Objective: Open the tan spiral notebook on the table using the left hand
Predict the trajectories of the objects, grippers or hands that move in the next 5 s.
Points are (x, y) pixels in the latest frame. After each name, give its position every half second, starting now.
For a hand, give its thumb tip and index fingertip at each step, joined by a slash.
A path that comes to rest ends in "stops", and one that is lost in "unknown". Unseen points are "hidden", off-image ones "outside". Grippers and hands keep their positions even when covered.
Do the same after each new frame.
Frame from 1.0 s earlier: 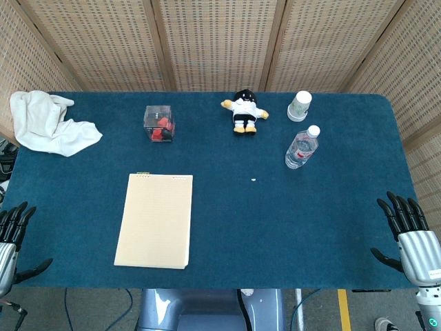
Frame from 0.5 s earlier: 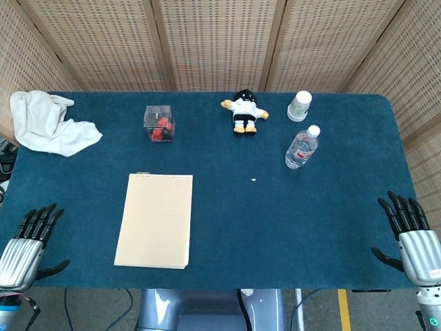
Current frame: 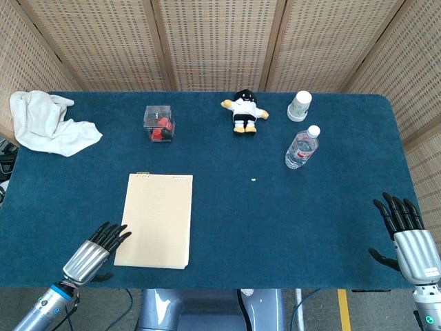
tan spiral notebook: (156, 220) (156, 220) (156, 220) (157, 218) (158, 216) (161, 213) (162, 212) stops
left robot hand: (113, 274)/(132, 232) (120, 271)/(139, 235) (122, 268)/(141, 232) (124, 264)/(142, 230) (125, 260)/(141, 228) (127, 254)/(143, 222) (127, 250)/(146, 210) (128, 252)/(147, 214) (127, 253)/(144, 216) (126, 250)/(144, 215) (128, 247)/(147, 215)

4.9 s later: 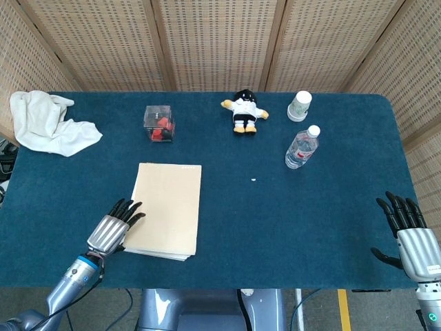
tan spiral notebook: (164, 210) (166, 210) (167, 210) (165, 212) (163, 222) (152, 243) (152, 257) (134, 237) (124, 222) (121, 219) (127, 223)
left robot hand: (127, 247)/(145, 214) (132, 250)/(152, 217) (134, 248)/(147, 231) (141, 237)/(147, 231) (127, 242)/(132, 239) (110, 263)/(116, 261) (109, 263)/(115, 254) (70, 197)/(64, 199) (52, 176)/(52, 183) (46, 172)/(26, 171) (39, 172)/(3, 183)
right robot hand: (371, 248)/(377, 199) (370, 249)/(376, 199) (370, 249)/(376, 199) (369, 250)/(375, 199) (368, 250)/(373, 201) (367, 251)/(371, 201) (366, 252)/(370, 202) (365, 252)/(369, 202) stops

